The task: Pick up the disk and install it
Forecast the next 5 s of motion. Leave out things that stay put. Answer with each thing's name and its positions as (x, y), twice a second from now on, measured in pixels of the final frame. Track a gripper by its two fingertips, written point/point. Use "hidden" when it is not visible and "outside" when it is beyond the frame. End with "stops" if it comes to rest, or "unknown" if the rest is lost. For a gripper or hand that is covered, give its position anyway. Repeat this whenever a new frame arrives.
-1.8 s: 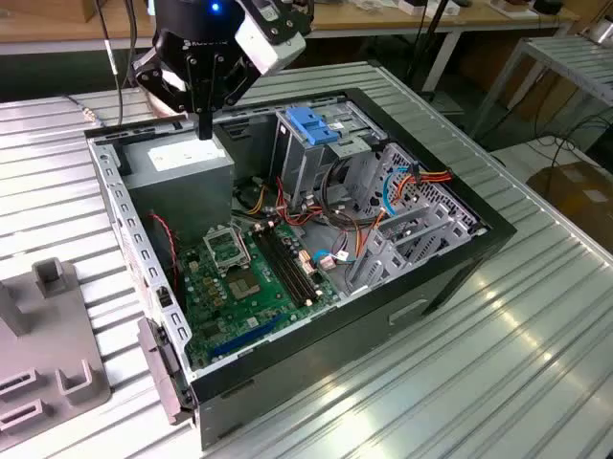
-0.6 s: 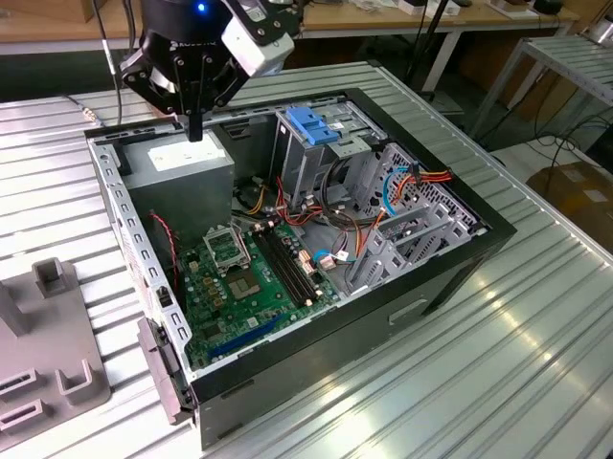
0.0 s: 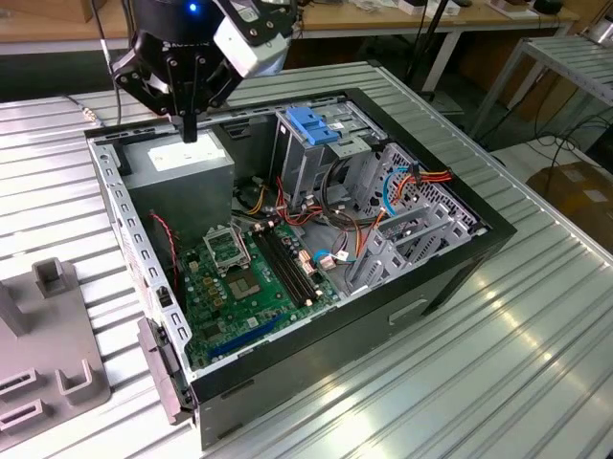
gripper: (191, 140)/(191, 140) (185, 141)/(185, 141) (180, 142)/(180, 142) (175, 143)/(174, 143) (169, 145)/(169, 145) (160, 146)/(160, 146) (151, 148)/(151, 148) (142, 150)/(142, 150) (133, 152)/(133, 152) (123, 154)/(122, 154) (108, 157)/(107, 157)

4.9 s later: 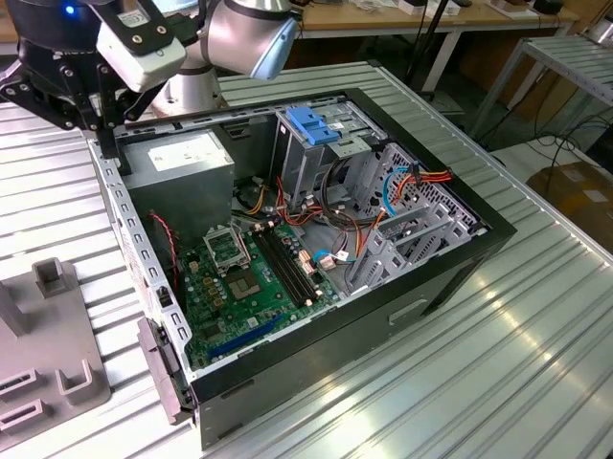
gripper: (110, 157)/(109, 157) (96, 160)/(96, 160) (84, 162)/(83, 162) (73, 164)/(73, 165) (62, 167)/(61, 167) (50, 169)/(50, 169) (40, 171)/(40, 171) (27, 174)/(27, 174) (11, 178)/(11, 178) outside outside

